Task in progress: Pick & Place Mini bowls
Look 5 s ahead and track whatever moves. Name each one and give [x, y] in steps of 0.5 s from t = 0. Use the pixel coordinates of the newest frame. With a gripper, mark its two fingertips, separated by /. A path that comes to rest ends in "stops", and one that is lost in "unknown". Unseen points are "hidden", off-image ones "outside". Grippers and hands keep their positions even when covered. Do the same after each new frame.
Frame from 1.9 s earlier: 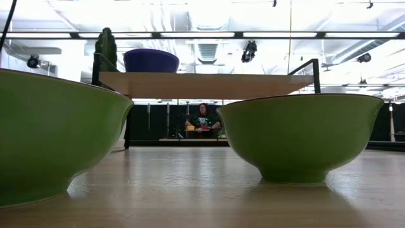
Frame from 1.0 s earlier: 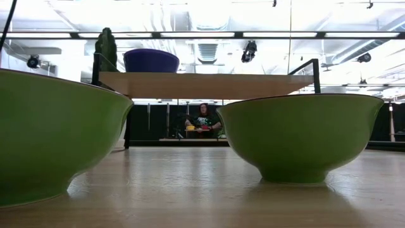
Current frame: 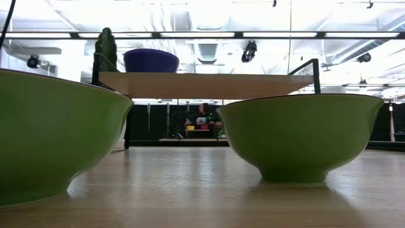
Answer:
purple bowl: hidden [163, 18] [159, 34] [154, 50] [151, 52] [152, 54] [152, 55] [152, 58] stops
robot's left gripper: outside outside [154, 35]/[154, 35] [148, 41]/[148, 41] [146, 44]/[145, 44] [154, 32]/[152, 30] [153, 40]/[151, 39] [154, 39]/[152, 38] [158, 36]/[157, 35] [163, 3]/outside outside

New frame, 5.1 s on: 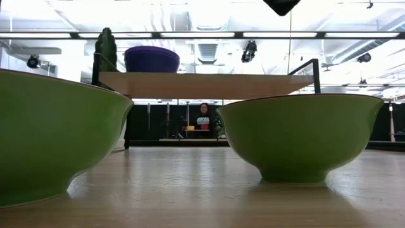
green bowl: [299, 136] [299, 136] [299, 136] [299, 136] [290, 128] [285, 95] [272, 46] [254, 8] [237, 22] [234, 42] [235, 50]
robot's right gripper: outside [361, 13]/[308, 42] [400, 94]/[329, 102] [378, 127]/[332, 125] [340, 123]/[338, 123] [334, 82]/[333, 82] [302, 23]/[301, 23] outside [247, 15]/[247, 15] [244, 34]/[244, 34] [239, 38]/[239, 38]

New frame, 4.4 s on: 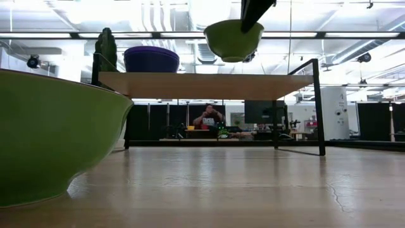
green bowl: [234, 40] [235, 48] [236, 57] [237, 63] [238, 65] stops
robot's right gripper: [244, 32]/[244, 32] [241, 36]/[241, 36] [242, 54]/[242, 54] [246, 61]/[245, 61] [247, 61]/[246, 61] [247, 60]/[244, 60] [237, 26]/[233, 29] outside outside outside outside

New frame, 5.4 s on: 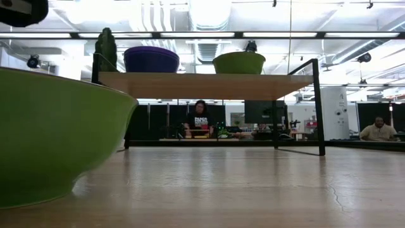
green bowl: [47, 133] [50, 133] [53, 127] [65, 118] [76, 101] [78, 78] [82, 50] [91, 16] [114, 19] [154, 22] [188, 17]
robot's right gripper: outside outside outside outside outside outside outside outside/[143, 6] outside [179, 2]/[179, 2] outside

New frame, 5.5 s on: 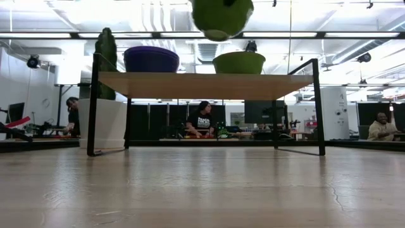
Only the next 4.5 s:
green bowl: [221, 12] [229, 33] [235, 50] [239, 59] stops
robot's right gripper: [228, 7]/[228, 7] [231, 31]/[231, 31] [236, 47]/[236, 47] [241, 55]/[241, 56] [237, 47]/[237, 48] [239, 35]/[239, 37] [241, 46]/[241, 47] [241, 35]/[241, 36] [231, 8]/[230, 10] outside

